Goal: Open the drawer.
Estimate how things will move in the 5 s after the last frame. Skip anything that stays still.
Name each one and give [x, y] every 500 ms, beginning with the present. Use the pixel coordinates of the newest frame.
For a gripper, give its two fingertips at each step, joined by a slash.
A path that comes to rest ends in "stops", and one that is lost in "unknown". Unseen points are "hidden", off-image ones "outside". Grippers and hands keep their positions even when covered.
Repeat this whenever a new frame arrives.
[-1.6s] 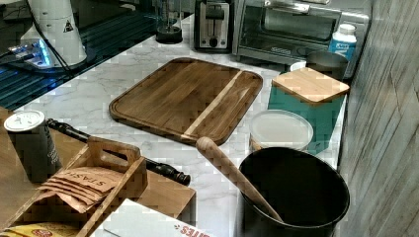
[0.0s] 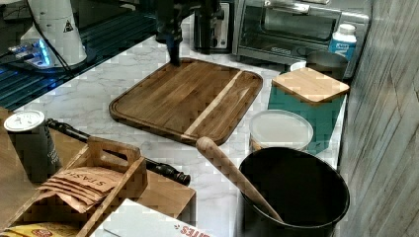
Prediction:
wooden drawer with black handle: [93, 178] [93, 178] [93, 178] [93, 178] [93, 178] [93, 178] [93, 178] [98, 173] [106, 165] [123, 149] [140, 134]
black robot gripper: [175, 65]/[206, 54] [151, 83]/[185, 71] [126, 101]/[165, 88] [101, 119]/[144, 105] [108, 137]/[153, 119] [104, 147]/[148, 130] [102, 159]/[146, 144] [110, 158]/[152, 142] [122, 145]/[161, 127] [146, 128]/[181, 113] [170, 110]/[201, 100]

